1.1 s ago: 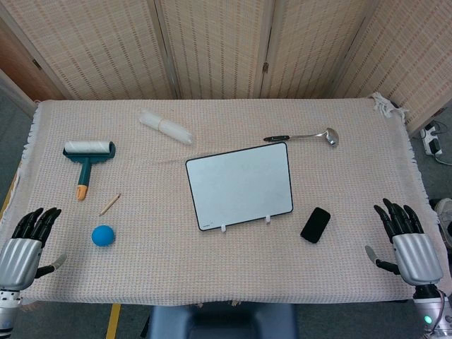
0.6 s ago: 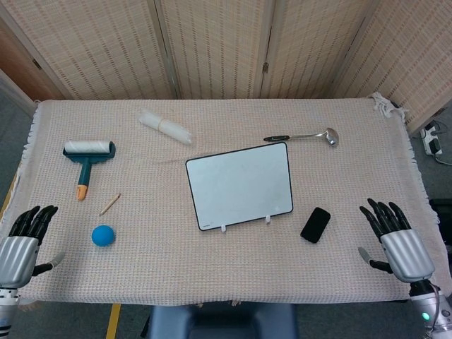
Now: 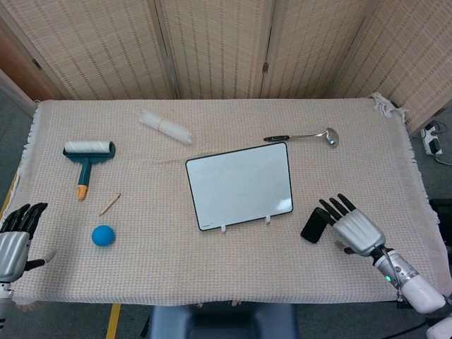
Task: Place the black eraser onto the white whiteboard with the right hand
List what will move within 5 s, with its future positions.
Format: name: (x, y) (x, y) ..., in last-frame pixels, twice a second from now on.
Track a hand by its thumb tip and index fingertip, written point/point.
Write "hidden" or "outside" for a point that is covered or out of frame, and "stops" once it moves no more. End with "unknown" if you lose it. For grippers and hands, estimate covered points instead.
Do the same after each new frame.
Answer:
black eraser: (316, 225) (316, 225) (316, 225) (318, 227) (317, 225) (302, 214) (261, 199) (253, 191) (256, 186) stops
left robot hand: (55, 251)/(47, 204) (55, 249)/(47, 203) (54, 248)/(44, 202) (54, 249)/(45, 203) (53, 250)/(45, 203) (54, 250)/(45, 203) (52, 251)/(41, 203) (49, 253)/(37, 205) (48, 254)/(35, 206) (47, 255)/(34, 207) (51, 256)/(39, 209)
right robot hand: (336, 242)/(317, 210) (330, 241)/(313, 216) (323, 234)/(307, 213) (325, 234)/(309, 215) (325, 231)/(310, 211) (311, 220)/(298, 199) (271, 207)/(259, 187) (263, 198)/(249, 180) (264, 194)/(250, 177) (260, 198)/(244, 169) (299, 211)/(288, 177)

